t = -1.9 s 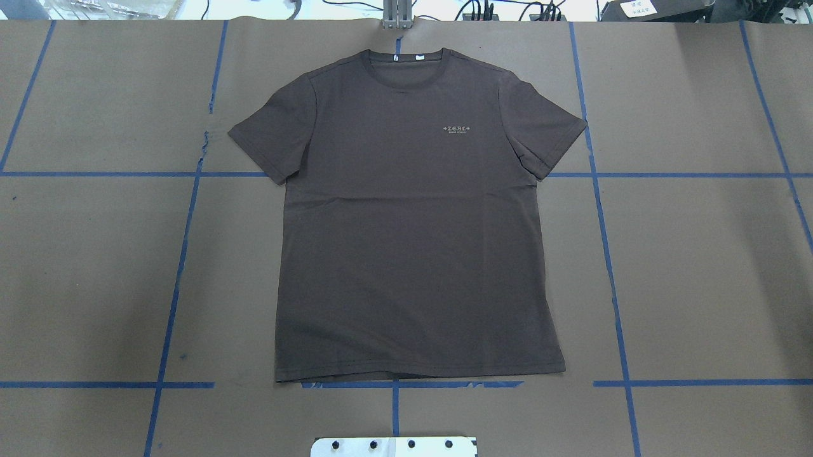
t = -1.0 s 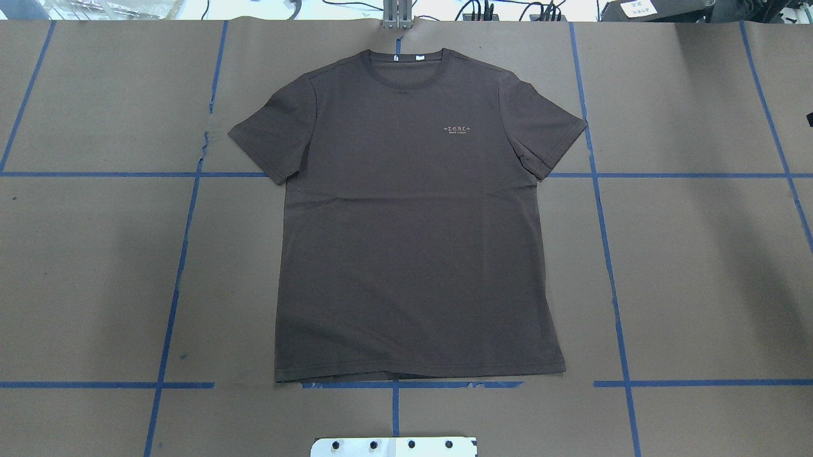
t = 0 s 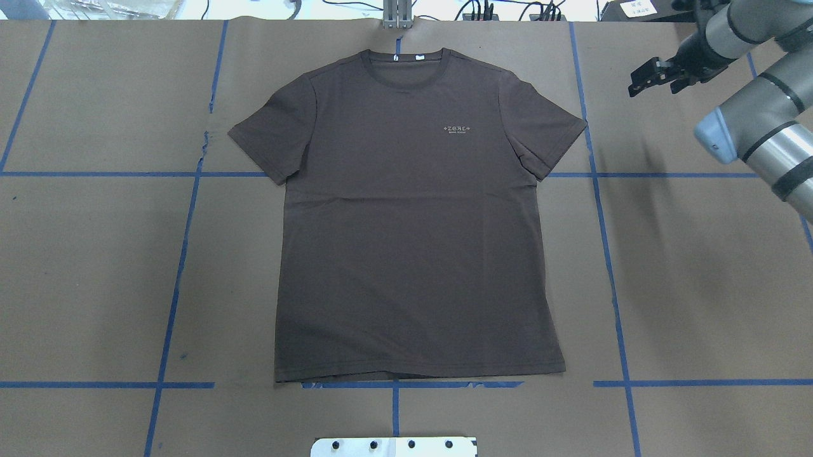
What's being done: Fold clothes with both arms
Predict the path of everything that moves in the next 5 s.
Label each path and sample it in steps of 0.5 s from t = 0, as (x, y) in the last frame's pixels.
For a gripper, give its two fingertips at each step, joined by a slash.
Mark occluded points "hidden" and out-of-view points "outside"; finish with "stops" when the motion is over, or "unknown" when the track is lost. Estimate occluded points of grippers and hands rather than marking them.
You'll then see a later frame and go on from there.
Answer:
robot's right gripper: (628, 94)/(667, 90) (573, 99)/(613, 97) (558, 115)/(597, 111) (561, 121)/(597, 118) (568, 122)/(589, 121) (577, 122)/(577, 122) (572, 121)/(582, 121) (561, 120)/(600, 118) (564, 123)/(602, 121) (576, 126)/(586, 125) (576, 110)/(577, 110)

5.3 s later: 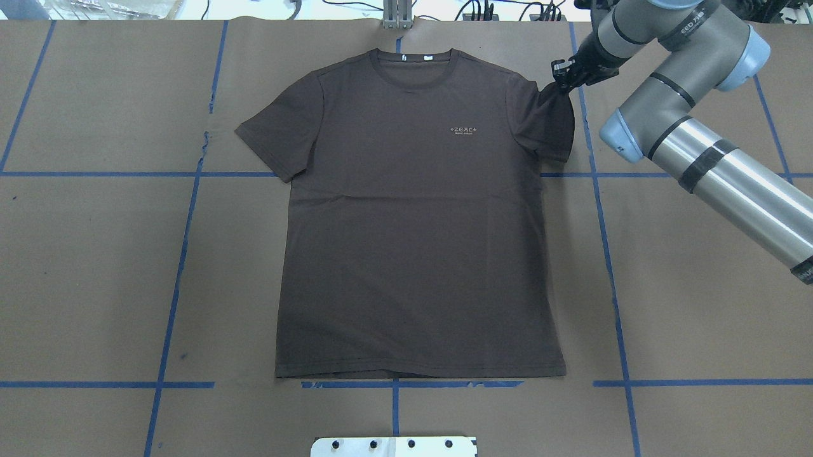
robot's left gripper: outside outside outside (88, 54)/(136, 61) (200, 99)/(242, 97) (217, 114)/(257, 111) (228, 128)/(268, 126) (228, 132)/(265, 130) (236, 130)/(264, 130) (252, 128)/(256, 128) (276, 111)/(277, 111)
robot's right gripper: (559, 91)/(559, 91) (485, 97)/(486, 97) (458, 110)/(473, 108) (479, 96)/(520, 99) (531, 94)/(574, 103) (545, 93)/(588, 102) stops

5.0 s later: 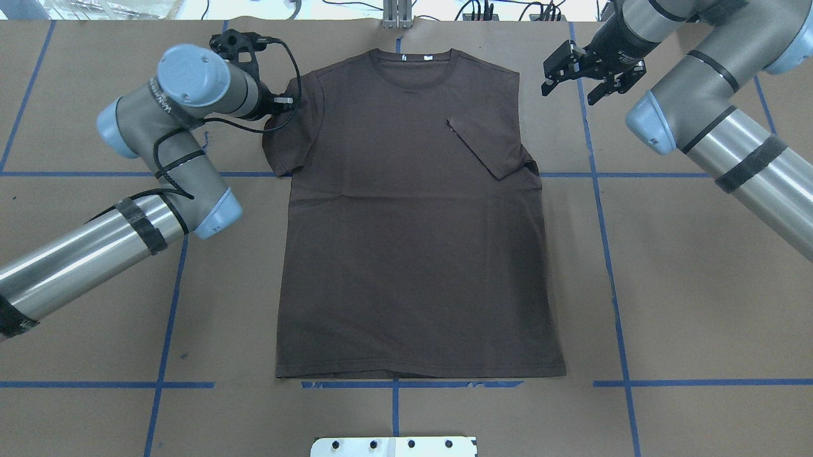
robot's left gripper: (277, 110)/(278, 110) (330, 94)/(330, 94) (364, 134)/(365, 133) (372, 141)/(375, 140) (359, 141)/(393, 130) (295, 169)/(341, 163) (241, 189)/(290, 184) stops
robot's right gripper: (544, 94)/(586, 102) (546, 93)/(588, 101) (548, 93)/(590, 100) (549, 92)/(591, 99) (555, 103)/(597, 109) (565, 187)/(609, 190) (547, 279)/(594, 283) (519, 340)/(567, 345) (529, 354)/(577, 358) (533, 361)/(576, 365) (558, 365)/(562, 365)

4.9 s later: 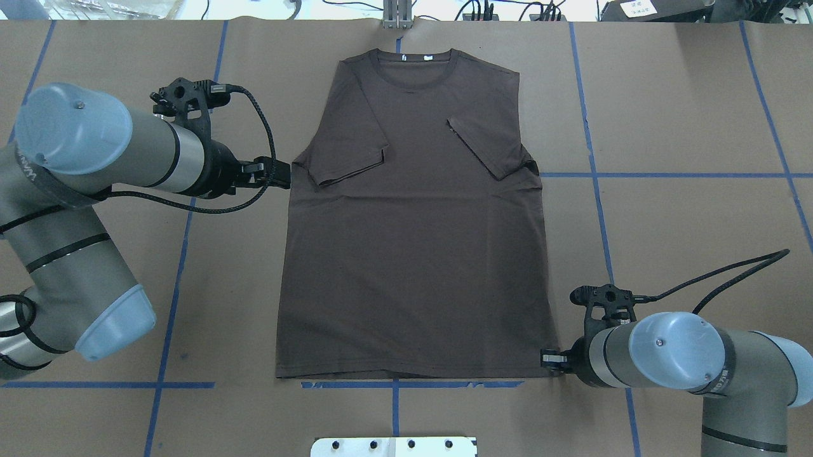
robot's left gripper: (238, 187)/(287, 182) (237, 187)/(287, 181) (237, 187)/(286, 182) (237, 188)/(286, 183) (236, 187)/(286, 182) (236, 187)/(286, 181) (232, 188)/(282, 182) (245, 274)/(293, 255) (263, 358)/(306, 336) (262, 370)/(301, 351) (266, 377)/(299, 361)
robot's right gripper: (552, 365)/(566, 366) (561, 366)/(561, 366) (559, 366)/(559, 366) (552, 368)/(581, 370) (545, 369)/(590, 373) (563, 373)/(565, 373) (561, 371)/(561, 371) (558, 368)/(558, 368) (557, 360)/(557, 360) stops

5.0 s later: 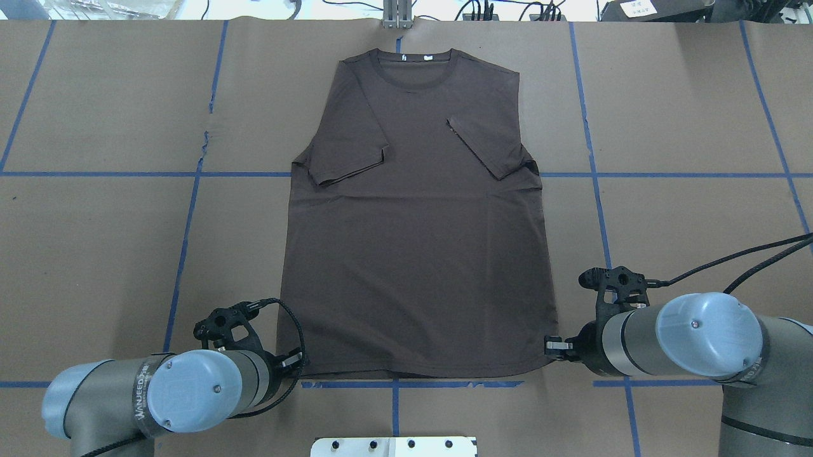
dark brown t-shirt: (418, 221) (418, 221) (418, 221) (416, 236) (413, 256) (410, 277) (409, 256) (406, 215) (399, 191) (400, 183) (398, 177)
robot's left gripper: (266, 377)/(299, 361) (268, 385)/(300, 370) (283, 380)/(291, 376) (287, 376)/(287, 376) (271, 388)/(271, 388) (261, 441)/(262, 440) (255, 395)/(256, 395) (239, 283)/(239, 283) (242, 188)/(243, 188) (261, 133)/(261, 133) (259, 117)/(259, 117)
robot's right gripper: (557, 354)/(557, 354) (558, 352)/(558, 352) (558, 352)/(558, 352) (560, 353)/(560, 353) (578, 366)/(578, 366) (591, 395)/(591, 395) (581, 355)/(581, 355) (556, 245)/(556, 245) (542, 150)/(542, 150) (528, 117)/(528, 117) (531, 118)/(531, 118)

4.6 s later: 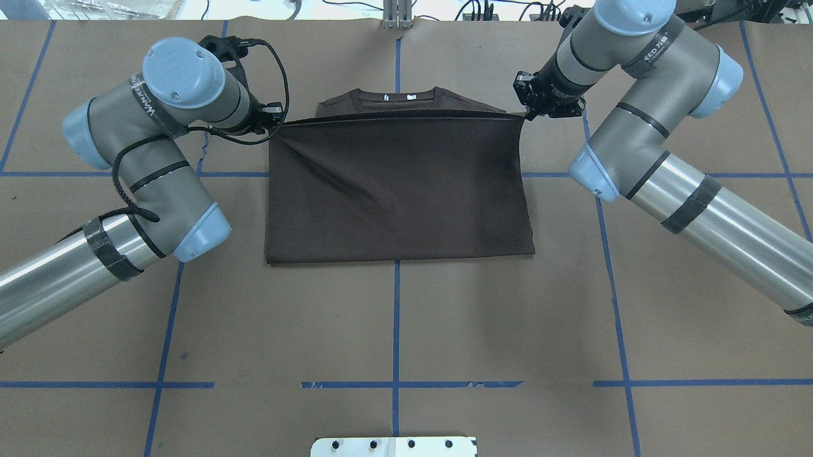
dark brown t-shirt: (400, 182) (397, 175) (395, 171) (396, 172) (395, 172) (394, 173) (394, 173) (394, 173) (394, 173) (442, 236) (481, 292)
robot's left gripper: (261, 129)/(261, 129) (262, 114)/(262, 114) (285, 100)/(286, 100) (285, 98)/(289, 97) (265, 90)/(301, 81) (264, 84)/(309, 72) (265, 81)/(311, 68) (264, 82)/(310, 69) (263, 83)/(310, 70) (266, 82)/(312, 69) (277, 91)/(323, 75)
robot's right gripper: (529, 117)/(529, 117) (529, 116)/(529, 116) (519, 105)/(519, 105) (518, 102)/(521, 104) (507, 94)/(538, 106) (502, 162)/(544, 176) (500, 220)/(541, 233) (499, 236)/(530, 245) (515, 241)/(515, 241) (550, 310)/(551, 310) (577, 436)/(579, 436)

